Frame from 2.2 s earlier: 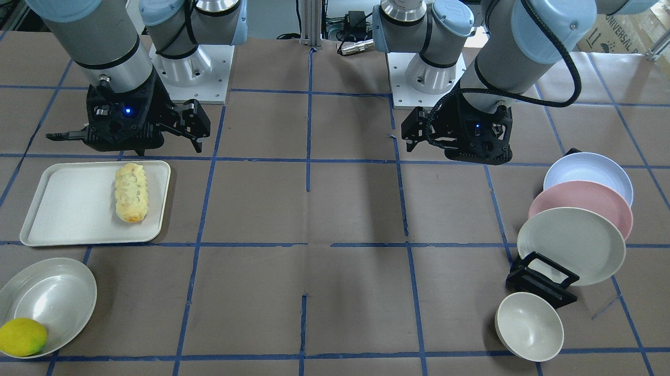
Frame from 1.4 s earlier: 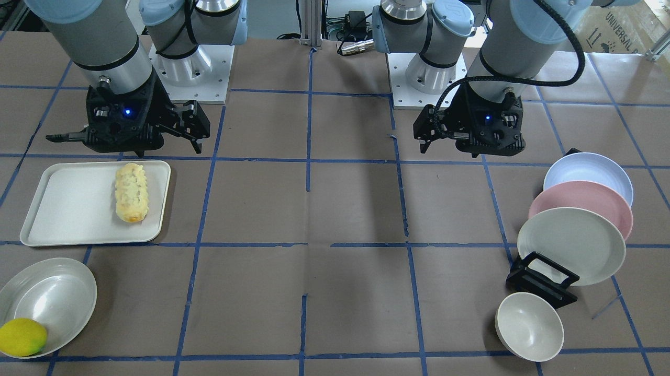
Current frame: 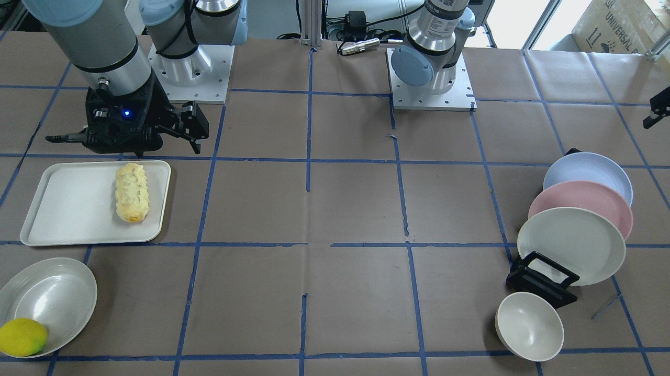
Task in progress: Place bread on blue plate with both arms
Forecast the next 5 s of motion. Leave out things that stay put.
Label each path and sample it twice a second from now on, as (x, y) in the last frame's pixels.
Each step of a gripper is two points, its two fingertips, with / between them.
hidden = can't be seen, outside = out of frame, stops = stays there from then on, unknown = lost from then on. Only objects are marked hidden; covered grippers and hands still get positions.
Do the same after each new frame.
blue plate: (588, 184) (588, 184) (588, 184) (588, 184) (588, 184) (588, 184) (592, 182) (598, 173) (607, 147) (615, 121) (539, 160)
robot's left gripper: outside/(647, 126) outside/(659, 155) (666, 192)/(638, 176) (642, 202)/(618, 189) (634, 205)/(612, 193) (627, 199)/(616, 193) (626, 195)/(624, 194) (642, 188)/(641, 187) outside outside (602, 157)/(600, 156)

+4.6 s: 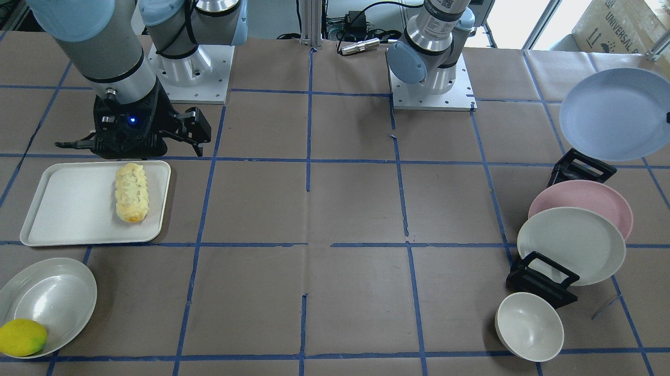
blue plate: (618, 114) (511, 176) (424, 221) (380, 229) (337, 236) (304, 242) stops
robot's left gripper: outside/(669, 119) (572, 172)/(570, 172) (452, 230)/(450, 230) (365, 245)/(363, 245) (347, 236)/(342, 236) (363, 237)/(338, 234) (422, 207)/(376, 205) (455, 166)/(407, 164) stops
robot's right gripper: (198, 153)/(148, 156) (198, 153)/(147, 156) (197, 154)/(147, 156) (194, 154)/(143, 156) (190, 155)/(139, 156) (186, 155)/(136, 157) (158, 162)/(110, 165) (147, 176)/(103, 179) (147, 183)/(107, 186) (144, 186)/(105, 189) (143, 188)/(114, 191)

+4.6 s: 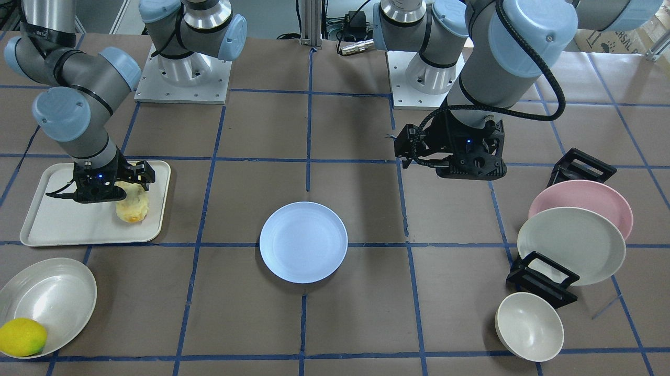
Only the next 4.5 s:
yellow bread loaf: (131, 192) (137, 196) (144, 199) (150, 202) (214, 228) (260, 232) (296, 231) (300, 236) stops
robot's right gripper: (146, 187)/(107, 190) (139, 189)/(118, 191) (123, 190)/(118, 190) (143, 190)/(138, 191) (208, 215)/(203, 215) (273, 224)/(269, 224) (297, 222)/(293, 223) (308, 220)/(291, 222) (291, 211)/(247, 214) (220, 180)/(169, 180)

